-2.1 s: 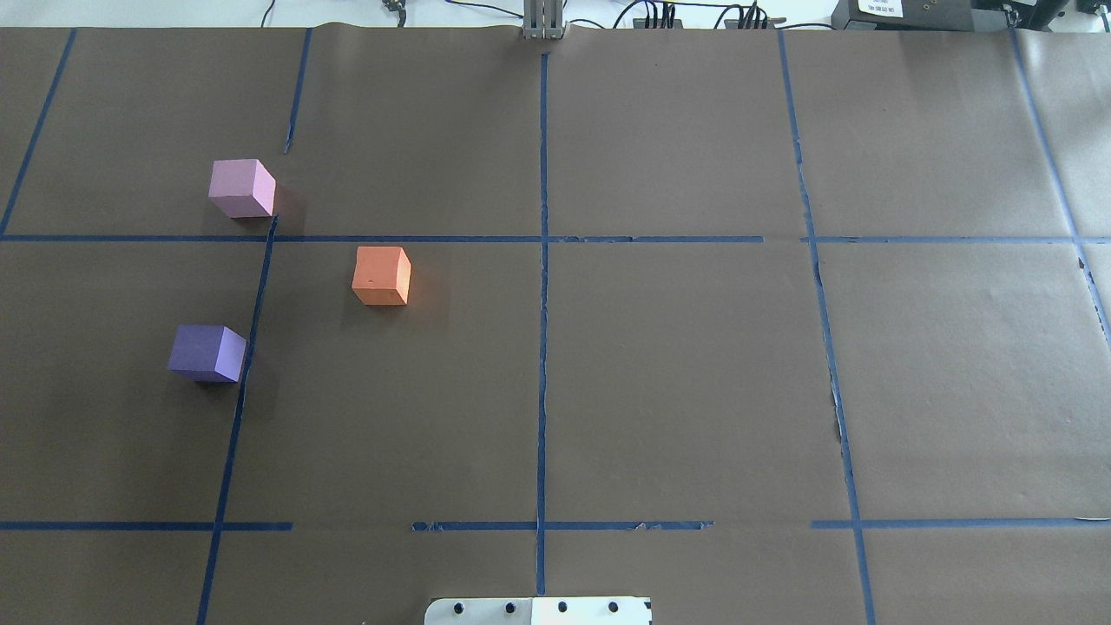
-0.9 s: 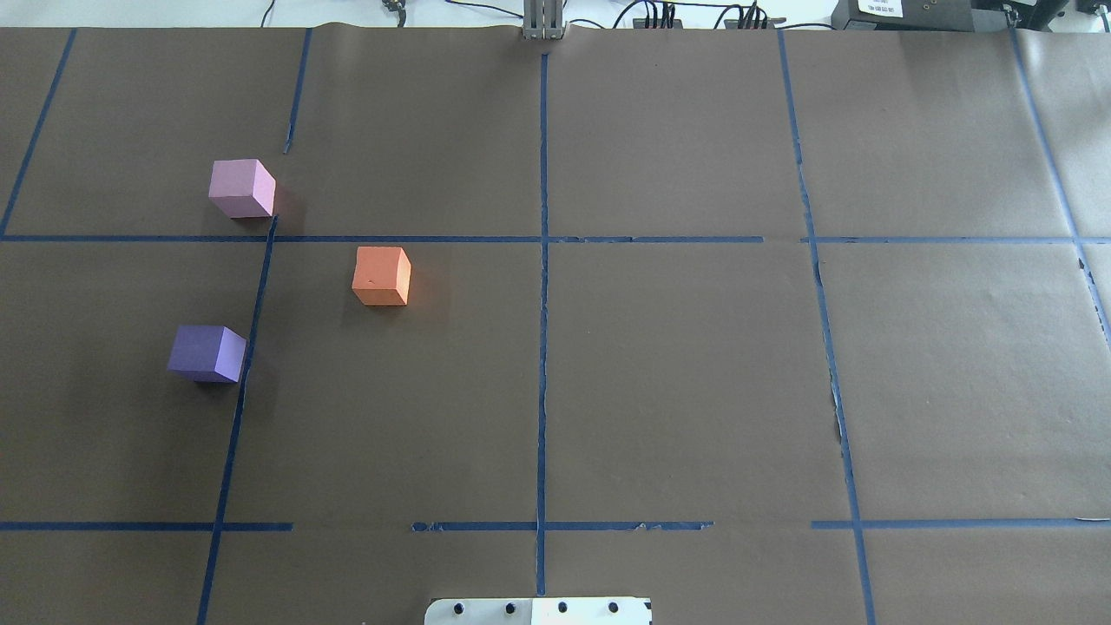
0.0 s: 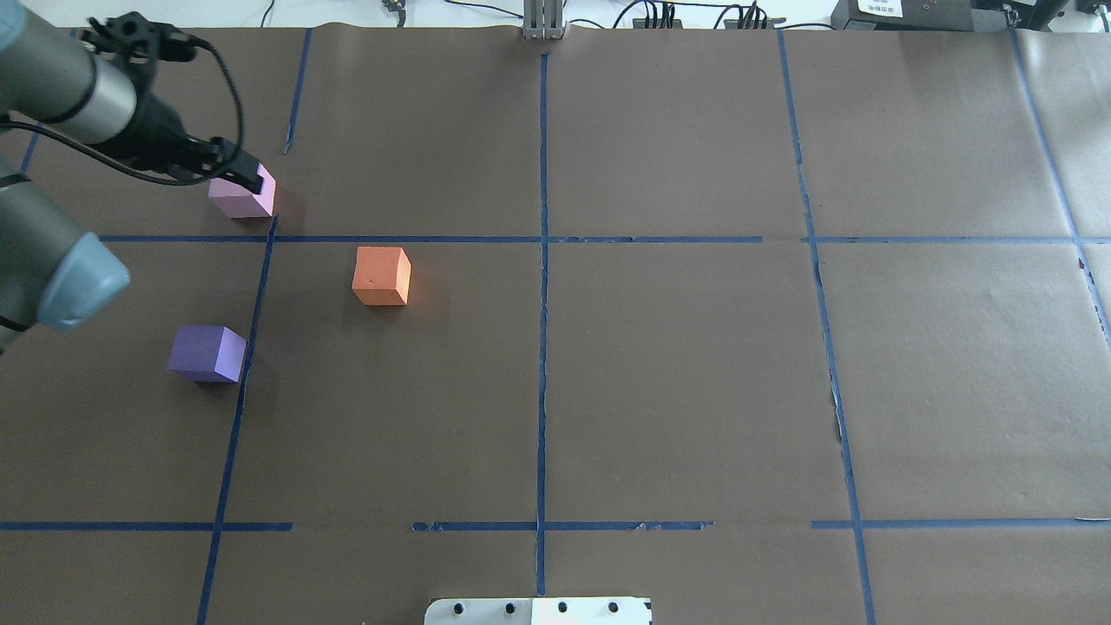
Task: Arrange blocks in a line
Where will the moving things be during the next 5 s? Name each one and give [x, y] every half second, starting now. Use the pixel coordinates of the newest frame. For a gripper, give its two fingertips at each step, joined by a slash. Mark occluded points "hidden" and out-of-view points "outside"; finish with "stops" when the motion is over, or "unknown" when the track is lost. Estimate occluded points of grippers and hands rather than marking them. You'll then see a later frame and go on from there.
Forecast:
orange block: [382, 276] [382, 276] [382, 276] [382, 276] [382, 276] [386, 272] [341, 229] [248, 218] [204, 227] [200, 238] [203, 241]
robot's left gripper: [198, 183]/[261, 192] [342, 247]/[407, 249] [345, 258]/[410, 258] [346, 265]/[409, 264] [352, 275]/[412, 274] [372, 289]/[413, 290] [340, 238]/[379, 237] [202, 230]/[242, 235] [178, 243]/[217, 248] [188, 250]/[225, 254] [195, 254]/[231, 257]

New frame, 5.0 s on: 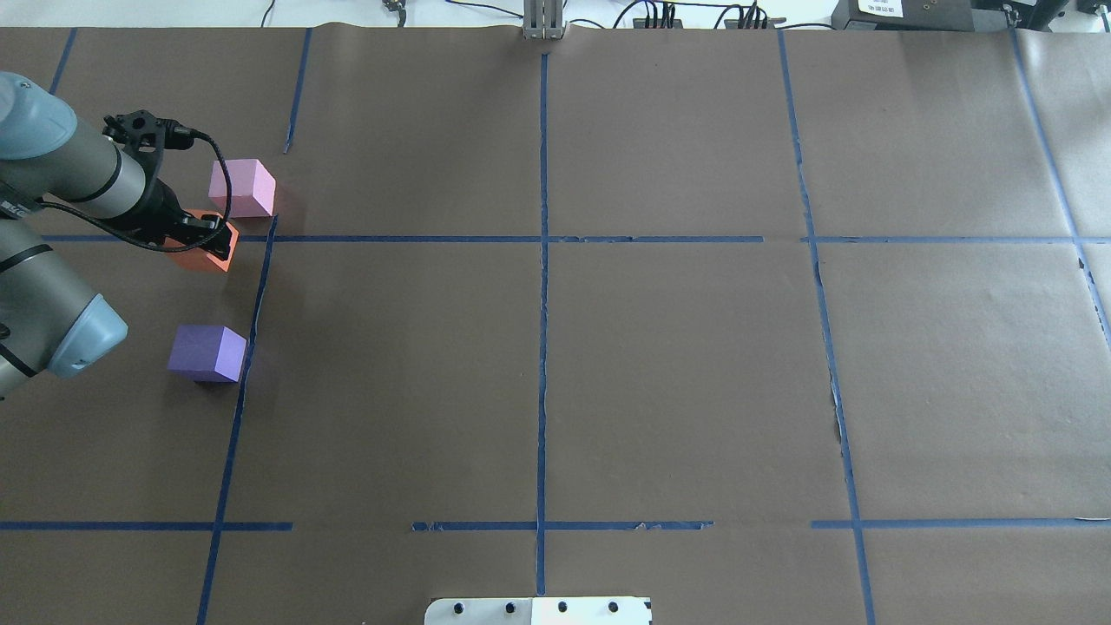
orange block: [203, 241] [212, 246] [229, 264] stops
robot's left gripper: [195, 254]/[231, 257] [212, 266]/[247, 267] [221, 278]/[256, 278] [218, 280]/[253, 281] [216, 282]/[251, 283] [208, 281]/[256, 281] [197, 278]/[255, 281] [156, 250]/[217, 251] [57, 180]/[129, 177] outside/[3, 139] outside

